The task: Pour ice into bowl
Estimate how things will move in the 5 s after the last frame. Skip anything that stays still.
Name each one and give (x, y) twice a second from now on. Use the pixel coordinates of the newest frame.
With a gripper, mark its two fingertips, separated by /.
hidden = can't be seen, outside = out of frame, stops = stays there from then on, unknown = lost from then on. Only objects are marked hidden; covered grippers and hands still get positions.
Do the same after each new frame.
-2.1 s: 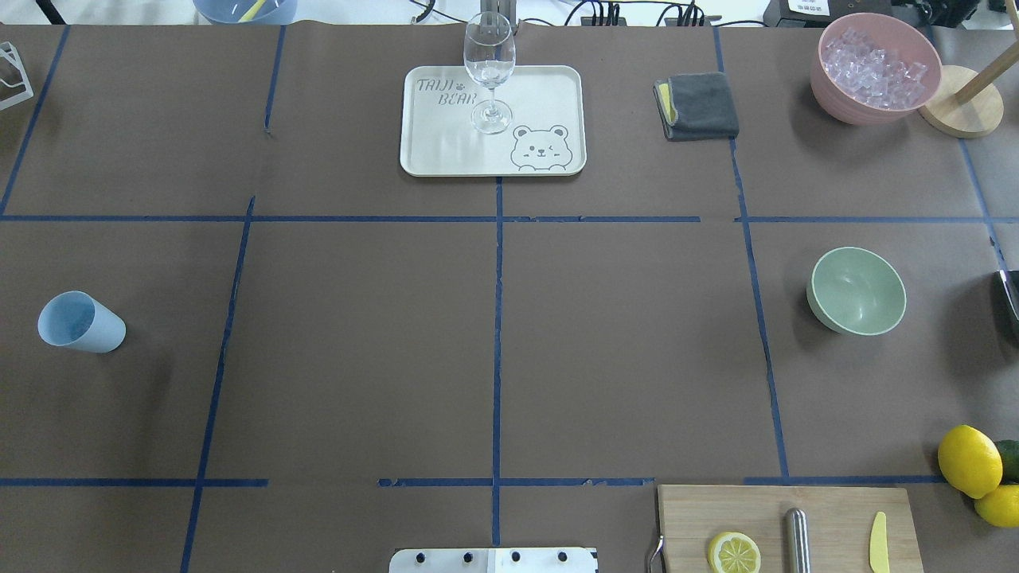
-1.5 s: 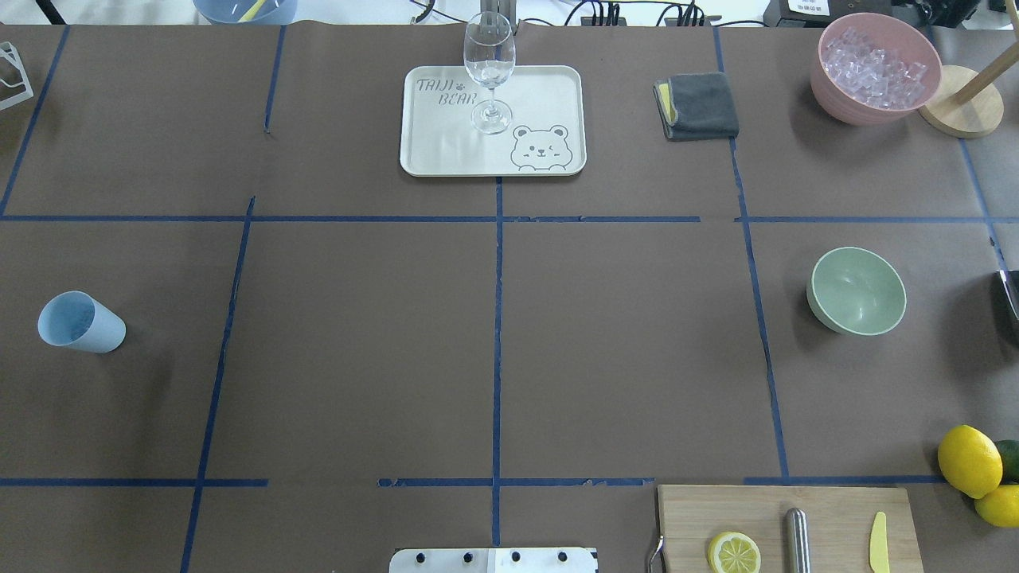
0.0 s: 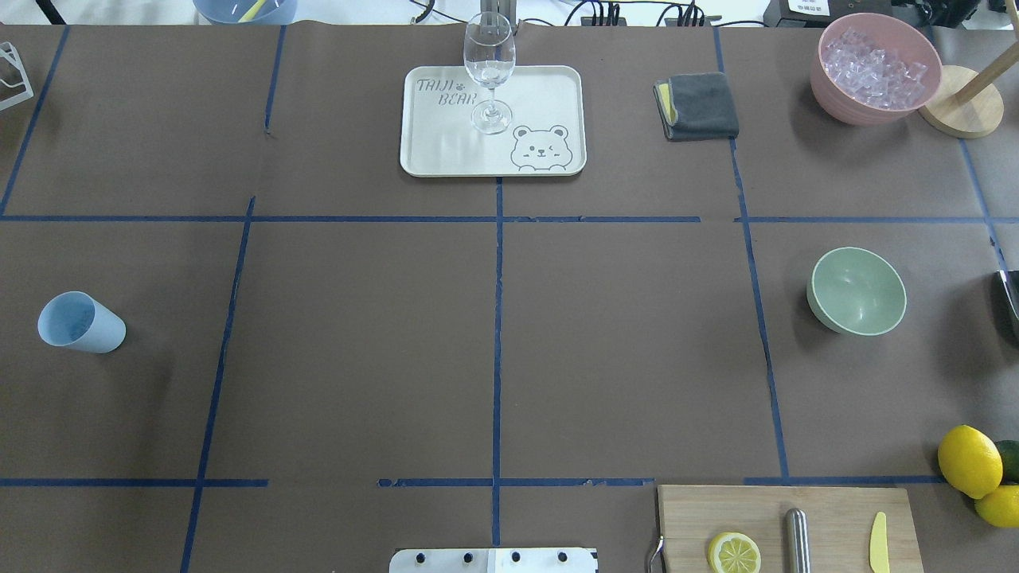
green bowl: (857, 291) (857, 291) (857, 291) (857, 291) (857, 291) (856, 292) (855, 293) (842, 290) (783, 281) (625, 288) (487, 306)
robot's right gripper: outside outside (949, 274)/(1000, 266) (879, 289)/(930, 285) (865, 291)/(917, 290) (874, 299)/(919, 302) (876, 303)/(907, 306) (878, 298)/(881, 298) (811, 284)/(814, 284) (663, 298)/(666, 298) (517, 318)/(520, 319)

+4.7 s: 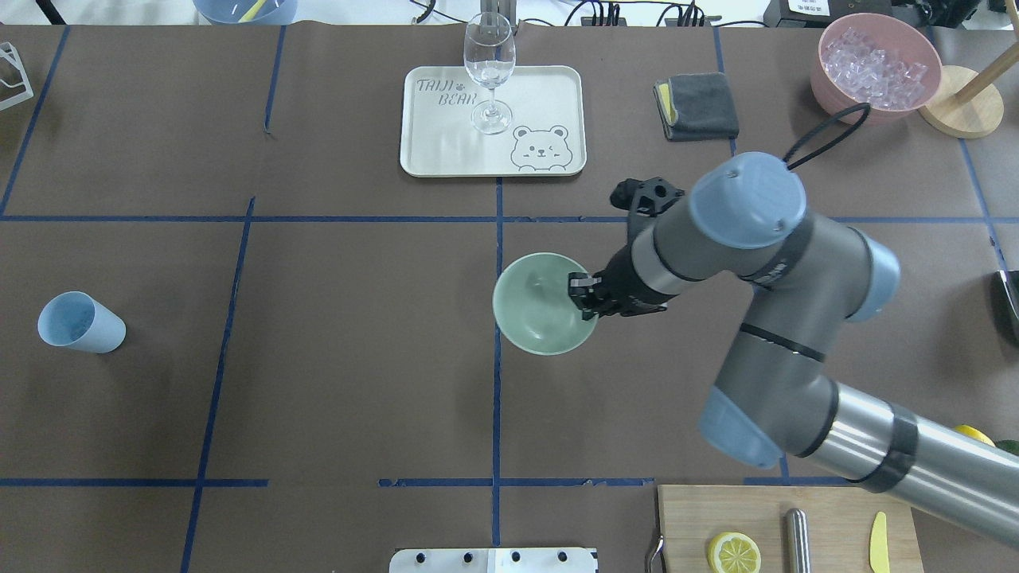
green bowl: (545, 304) (435, 307) (420, 310) stops
robot's left gripper: outside outside outside outside outside outside outside outside outside outside/(27, 312) outside/(41, 318)
robot's right gripper: (589, 312)/(592, 312) (474, 320)/(477, 320) (465, 323)/(468, 324) (462, 320)/(465, 321) (459, 319)/(462, 319) (441, 311)/(480, 318) (477, 254)/(537, 272) (566, 239)/(626, 261) (603, 247)/(663, 270) (617, 253)/(677, 276) (627, 251)/(686, 274)

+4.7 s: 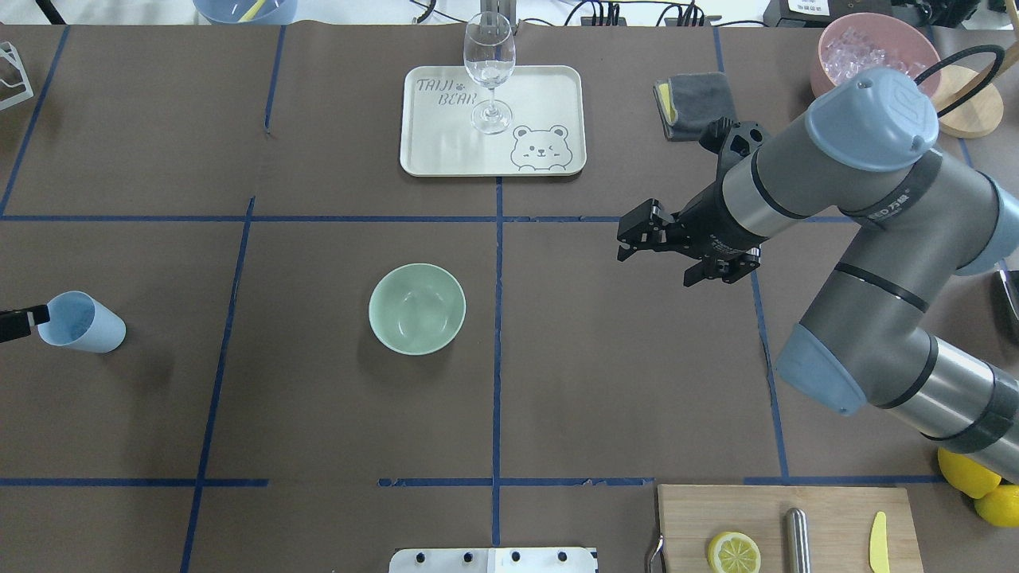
robot's left gripper: outside/(43, 313) outside/(47, 325) (3, 333)/(70, 332) (17, 342)/(86, 344) (43, 350)/(110, 348) (44, 347)/(108, 342) (51, 345)/(115, 341) (58, 346)/(122, 343) (52, 336)/(117, 332) (55, 325)/(119, 319) (52, 315)/(116, 309)

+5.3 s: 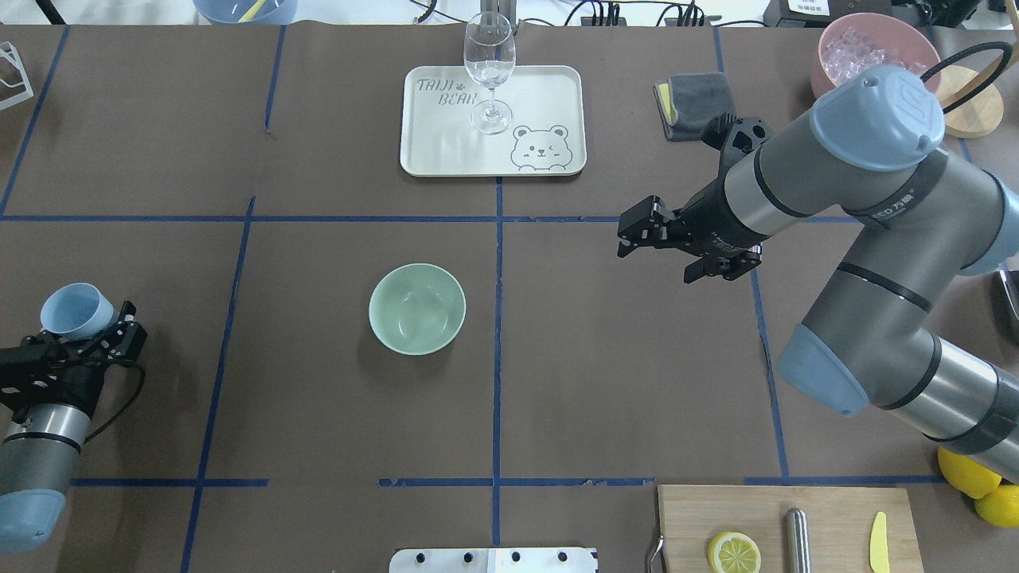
light blue cup: (80, 312) (86, 302) (95, 288) (108, 273) (168, 270) (311, 268) (375, 277) (380, 279) (378, 277) (374, 278) (370, 279)
clear ice cubes: hidden hidden hidden hidden hidden (350, 274) (372, 280) hidden (411, 296) (414, 306) (420, 315)
robot's left gripper: (66, 312)/(129, 305) (89, 296)/(136, 293) (89, 279)/(135, 279) (154, 248)/(205, 256) (253, 229)/(307, 243) (313, 234)/(362, 255) (353, 244)/(388, 275) (375, 238)/(392, 272) (384, 238)/(383, 270) (385, 240)/(374, 269) (382, 244)/(368, 272)
robot's right gripper: (622, 252)/(682, 275) (620, 251)/(680, 275) (619, 250)/(679, 273) (643, 225)/(703, 251) (692, 212)/(752, 238) (720, 215)/(779, 240) stops

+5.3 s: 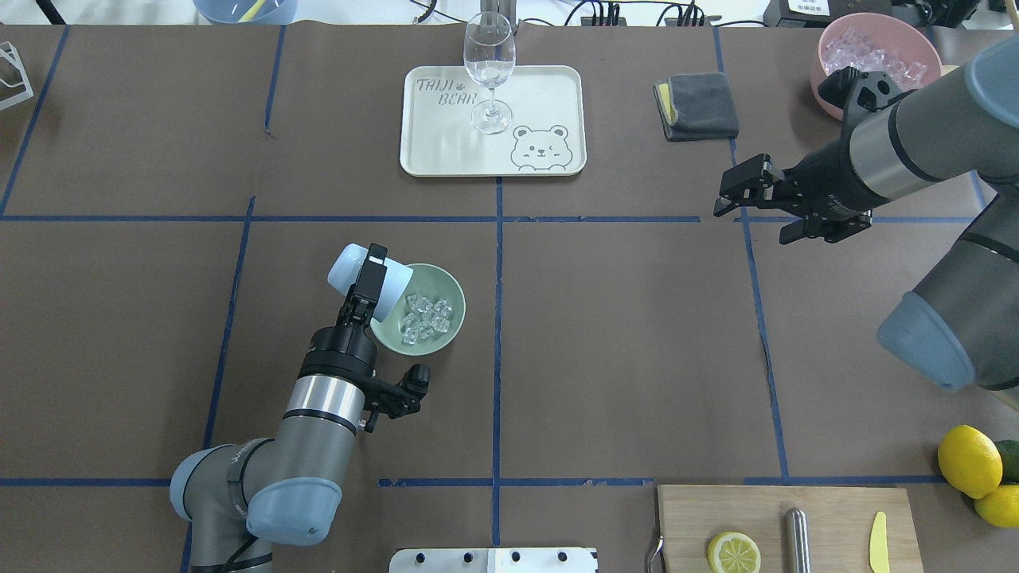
light blue cup: (369, 279) (362, 276) (305, 271) (218, 274) (128, 289) (81, 300) (58, 309) (57, 314) (62, 318) stops
robot's left gripper: (379, 240)/(369, 269) (346, 237)/(370, 270) (286, 247)/(336, 266) (205, 260)/(256, 268) (121, 277)/(173, 285) (81, 292)/(129, 297) (61, 303)/(104, 305) (62, 308)/(104, 309) (65, 314)/(107, 316) stops

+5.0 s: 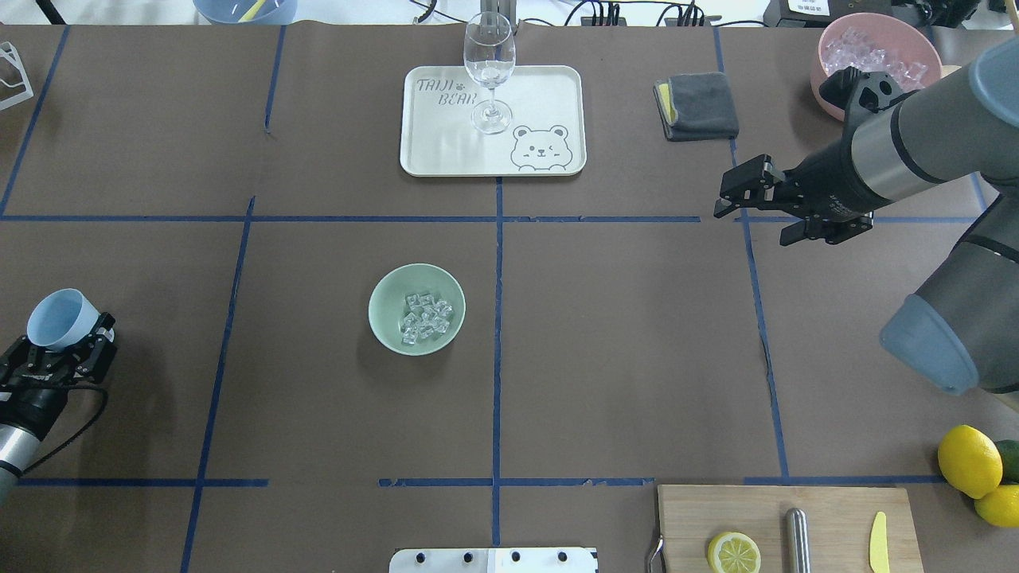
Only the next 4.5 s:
robot's left gripper: (69, 315)/(109, 316) (57, 319)/(114, 322) (56, 329)/(112, 335) (43, 345)/(99, 356) (21, 374)/(75, 393) outside/(8, 401) outside outside outside outside
robot's right gripper: (718, 212)/(778, 238) (717, 212)/(777, 238) (717, 212)/(777, 237) (717, 212)/(777, 238) (717, 211)/(777, 237) (723, 211)/(783, 237) (699, 227)/(760, 252) (604, 267)/(665, 292) (520, 307)/(581, 328) (459, 314)/(518, 332)

